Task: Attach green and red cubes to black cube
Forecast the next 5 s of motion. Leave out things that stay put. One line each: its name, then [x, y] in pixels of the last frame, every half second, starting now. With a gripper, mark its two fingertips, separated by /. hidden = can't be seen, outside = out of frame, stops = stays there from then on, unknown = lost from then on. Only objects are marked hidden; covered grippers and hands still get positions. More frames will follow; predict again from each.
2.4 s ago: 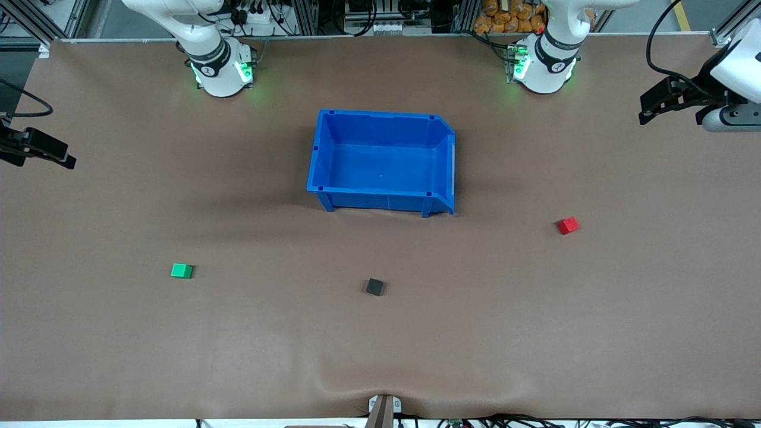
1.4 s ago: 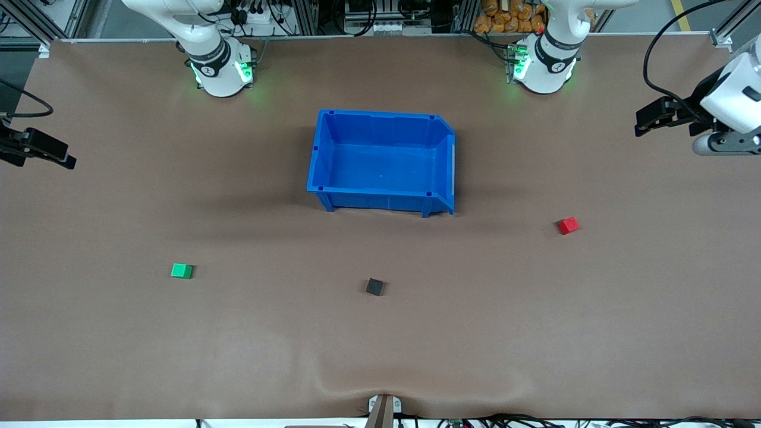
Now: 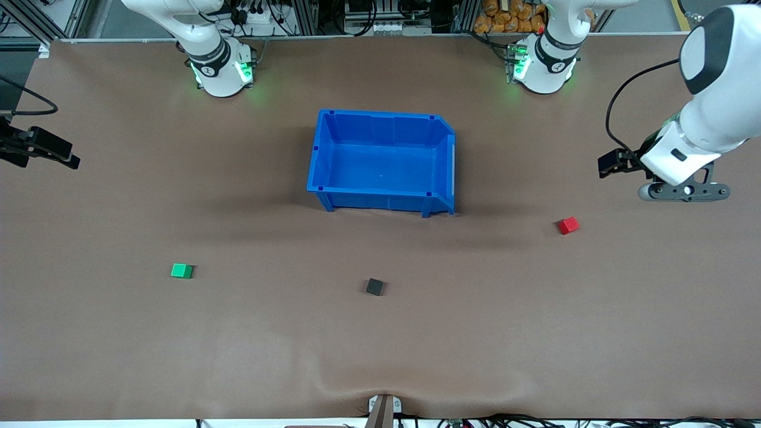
robot's left gripper: [604, 179]/[648, 179] [595, 185]/[638, 186] [590, 184]/[633, 185] [593, 192]/[634, 191] [583, 216]/[621, 213] [576, 227]/[610, 219] [579, 233]/[612, 224] [575, 234]/[607, 226] [572, 237]/[603, 228] [569, 239]/[599, 230] [565, 238]/[594, 227]
robot's right gripper: [29, 162]/[76, 164] [30, 163]/[77, 165] [32, 165]/[79, 167] [32, 165]/[79, 167] [26, 164]/[73, 166] [26, 165]/[74, 166] [25, 164]/[73, 166] [31, 168]/[77, 171] [96, 196]/[138, 195] [131, 234]/[167, 234] [146, 254]/[179, 251]

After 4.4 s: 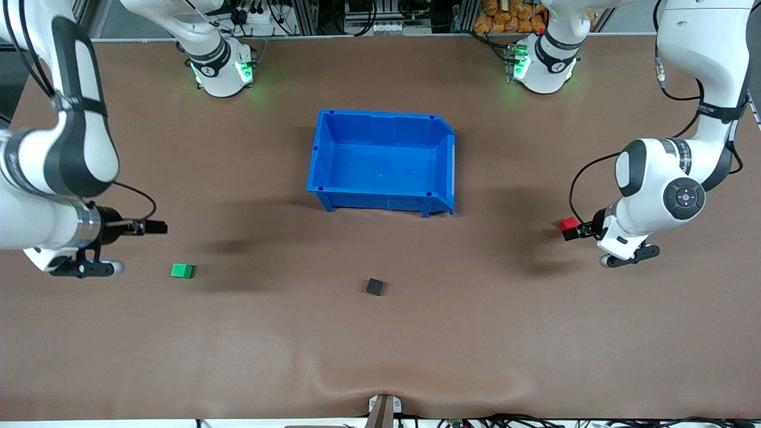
green cube: [182, 271] [182, 271] [182, 271] [182, 271] [182, 271] [180, 272] [179, 278] hidden hidden [303, 274] hidden
red cube: [568, 225] [568, 225] [568, 225] [568, 225] [569, 231] [563, 250] [537, 272] [499, 281] [461, 285] [434, 289] [412, 294]
robot's left gripper: [569, 238]/[600, 230] [565, 238]/[595, 228] [569, 238]/[594, 227] [567, 237]/[586, 228] [570, 238]/[581, 232] [570, 261]/[579, 252] [545, 281]/[550, 269] [502, 291]/[504, 277] [464, 290]/[465, 276] [440, 297]/[441, 283] [417, 301]/[418, 288]
robot's right gripper: [128, 229]/[164, 229] [144, 251]/[178, 248] [151, 257]/[182, 257] [162, 261]/[193, 261] [165, 264]/[195, 264] [173, 265]/[188, 265] [171, 274]/[185, 271] [212, 284]/[223, 275] [267, 280]/[274, 267] [300, 280]/[305, 266] [328, 283]/[332, 269]

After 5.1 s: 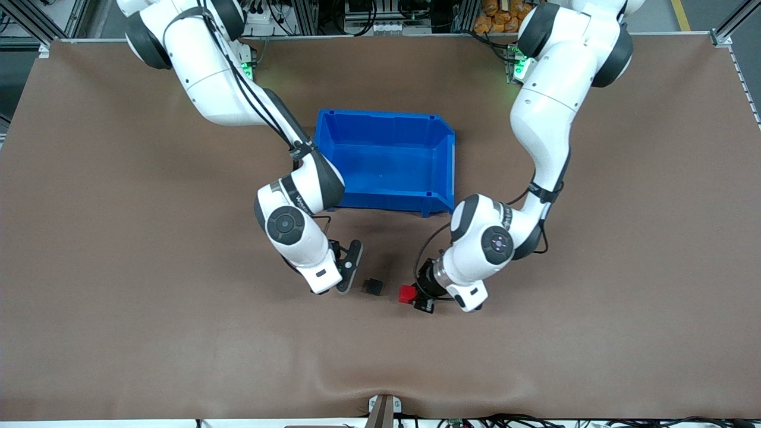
red cube: [408, 294] [401, 292] [394, 291] [391, 289] [390, 283] stops
robot's left gripper: [413, 300]/[414, 287] [406, 299]/[408, 286] [399, 297]/[401, 284] [392, 297]/[394, 284] [393, 284]/[394, 271] [398, 284]/[398, 271] [399, 295]/[401, 263] [428, 307]/[432, 272] [457, 298]/[469, 262] [522, 269]/[546, 236] [594, 229]/[628, 204]
robot's right gripper: [331, 282]/[336, 269] [336, 283]/[341, 270] [337, 283]/[342, 270] [338, 283]/[343, 270] [339, 285]/[344, 273] [341, 285]/[346, 272] [351, 283]/[355, 271] [359, 285]/[363, 273] [358, 290]/[366, 262] [346, 300]/[357, 270] [259, 312]/[281, 279]

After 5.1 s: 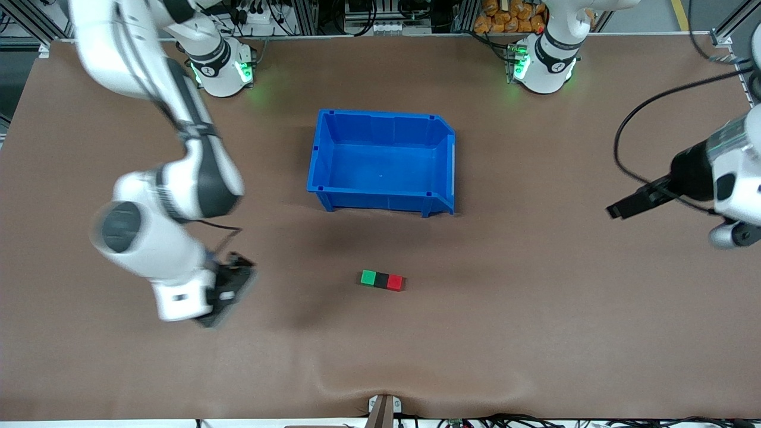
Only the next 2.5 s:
robot's left gripper: [615, 216]/[654, 195] [630, 167]/[675, 153] [638, 121]/[687, 111] [635, 114]/[684, 104] [628, 112]/[678, 106] [636, 116]/[686, 108]
robot's right gripper: [223, 315]/[250, 281] [105, 285]/[147, 257] [46, 203]/[96, 194] [27, 141]/[74, 141] [33, 140]/[80, 141] [36, 144]/[82, 144]

